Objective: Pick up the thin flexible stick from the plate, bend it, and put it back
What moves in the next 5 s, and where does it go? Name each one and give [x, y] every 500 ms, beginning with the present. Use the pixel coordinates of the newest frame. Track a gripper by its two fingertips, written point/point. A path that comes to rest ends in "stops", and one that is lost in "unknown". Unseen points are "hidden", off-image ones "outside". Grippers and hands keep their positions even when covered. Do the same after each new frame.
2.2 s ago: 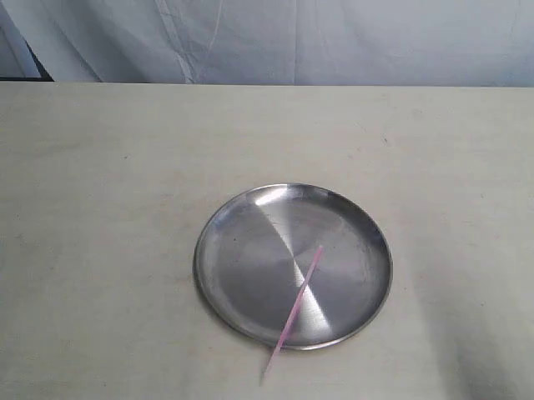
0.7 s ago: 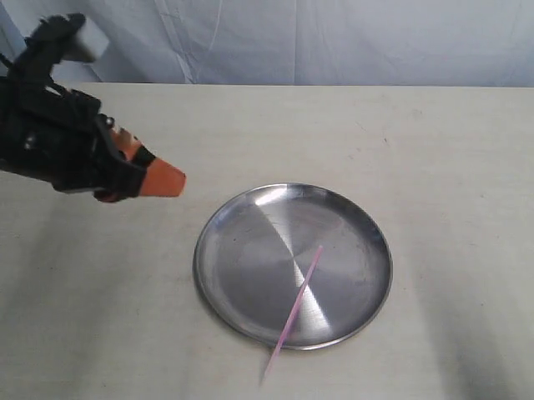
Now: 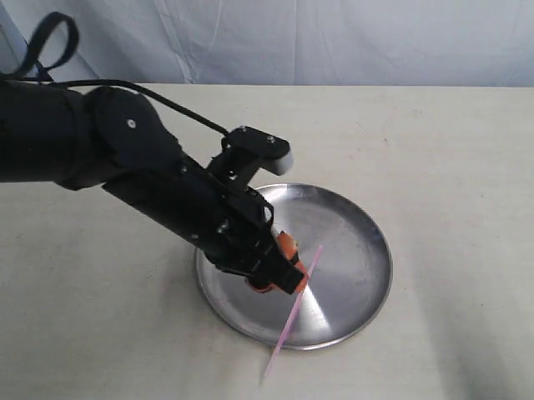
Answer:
thin pink flexible stick: [294, 312] [294, 312] [294, 312] [294, 306] [291, 305] [297, 280] [311, 248] [330, 219] [338, 208] [345, 203] [351, 195]
robot's left gripper: [275, 261]/[309, 289] [269, 297]/[306, 324] [267, 310]/[303, 336] [279, 312]/[304, 329] [286, 324]/[290, 327] [292, 301]/[296, 304] [305, 273]/[309, 276] [326, 238]/[330, 240] [335, 224]/[340, 227] [344, 228]/[349, 230] [342, 233]/[349, 237]
robot's right gripper: outside outside outside outside outside outside outside [519, 134]/[519, 134] [381, 130]/[403, 167] [376, 143]/[381, 151] [378, 140]/[380, 144]

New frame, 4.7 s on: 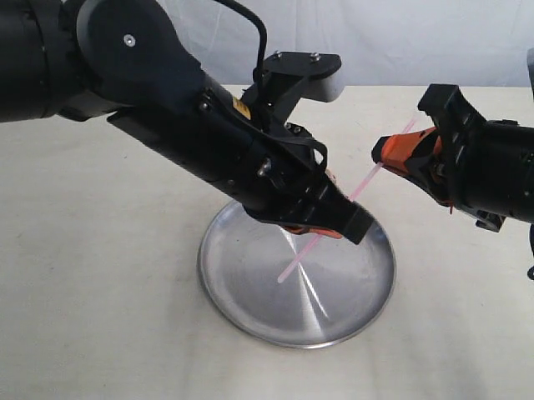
thin pink flexible stick: [348, 201] [354, 190] [350, 186] [351, 183] [351, 180] [347, 175] [344, 172] [349, 171] [346, 171] [326, 198] [319, 212]
robot's left gripper: [344, 229]/[349, 232] [323, 242]/[345, 256] [313, 244]/[317, 247] [312, 242]/[316, 245] [314, 237]/[318, 239] [310, 232]/[314, 235] [302, 203]/[306, 206] [315, 173]/[319, 175] [323, 133]/[327, 134] [326, 132]/[326, 132] [288, 136]/[288, 136]
robot's right gripper: [378, 145]/[380, 148] [379, 135]/[382, 138] [379, 136]/[381, 139] [379, 135]/[381, 138] [380, 134]/[382, 137] [370, 135]/[373, 137] [369, 142]/[373, 144] [375, 142]/[378, 144] [361, 150]/[364, 152] [344, 160]/[347, 161] [348, 161]/[351, 162]

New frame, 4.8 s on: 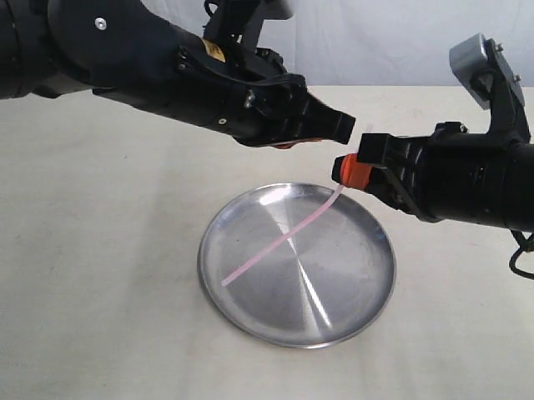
thin pink flexible stick: [315, 215] [325, 206] [332, 200] [330, 199] [337, 190] [344, 184] [349, 180] [350, 180] [340, 185] [335, 188] [337, 189]
robot's left gripper: [327, 132]/[327, 133] [282, 172]/[282, 172] [278, 218]/[309, 234] [298, 263]/[324, 278] [309, 241]/[312, 242] [312, 202]/[315, 203] [320, 191]/[324, 192] [324, 176]/[327, 177] [326, 151]/[328, 152] stops
robot's right gripper: [334, 167]/[337, 168] [364, 150]/[368, 151] [351, 156]/[354, 157] [346, 153]/[349, 155] [352, 151]/[355, 153] [362, 148]/[366, 149] [364, 151]/[367, 152] [359, 155]/[363, 156] [329, 184]/[332, 184] stops

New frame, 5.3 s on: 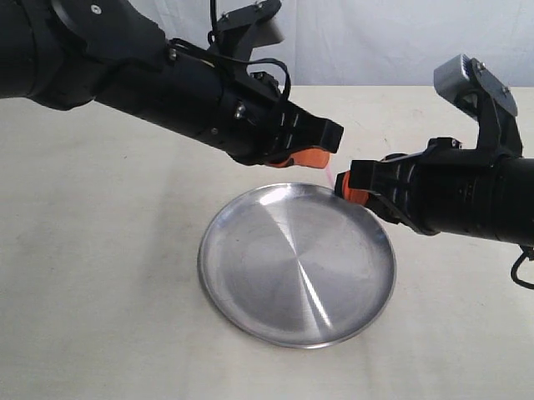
thin pink flexible stick: [338, 190] [343, 186] [344, 185] [344, 184] [343, 181] [339, 176] [331, 176] [333, 199] [334, 223] [318, 255] [319, 258]
robot's left gripper: [331, 166]/[333, 167] [343, 162]/[345, 163] [345, 172]/[347, 172] [345, 172]/[347, 172] [335, 179]/[337, 179] [273, 206]/[275, 207] [210, 192]/[227, 201] [172, 196]/[207, 218] [158, 189]/[195, 212] [152, 188]/[189, 212] [130, 202]/[141, 208]
robot's right gripper: [333, 182]/[337, 183] [340, 178]/[343, 179] [340, 177]/[343, 178] [340, 177]/[343, 178] [341, 177]/[344, 177] [346, 171]/[350, 172] [355, 164]/[358, 164] [355, 169]/[358, 169] [345, 219]/[348, 219] [334, 227]/[361, 225] [346, 180]/[349, 180]

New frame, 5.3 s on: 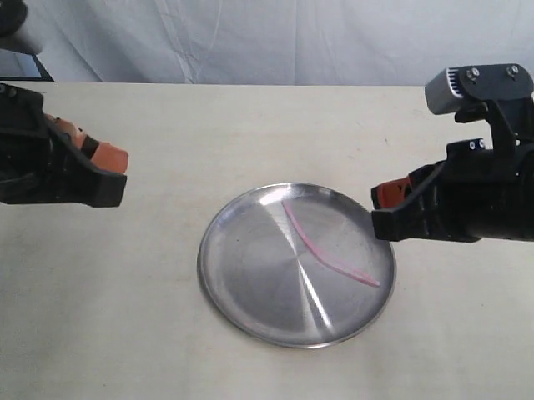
robot's left gripper: [121, 164]/[122, 164] [102, 179]/[102, 179] [103, 199]/[104, 199] [103, 199]/[104, 199] [103, 199]/[104, 199] [103, 199]/[104, 199] [103, 199]/[104, 199] [103, 199]/[104, 199] [103, 199]/[104, 199] [83, 196]/[84, 196] outside
robot's right gripper: [376, 197]/[376, 197] [418, 217]/[418, 217] [421, 222]/[421, 222] [428, 212]/[428, 212] outside outside outside outside stops

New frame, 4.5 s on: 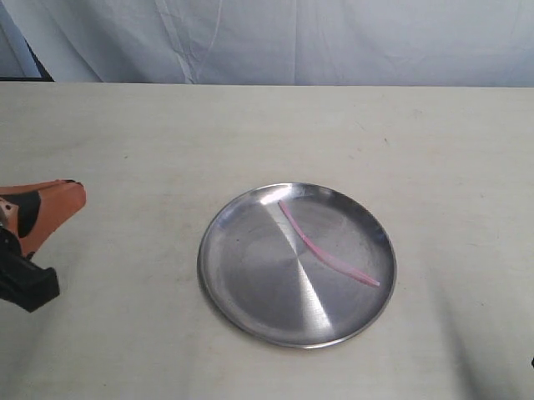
robot's left gripper: [83, 196]/[84, 196] outside outside outside stops

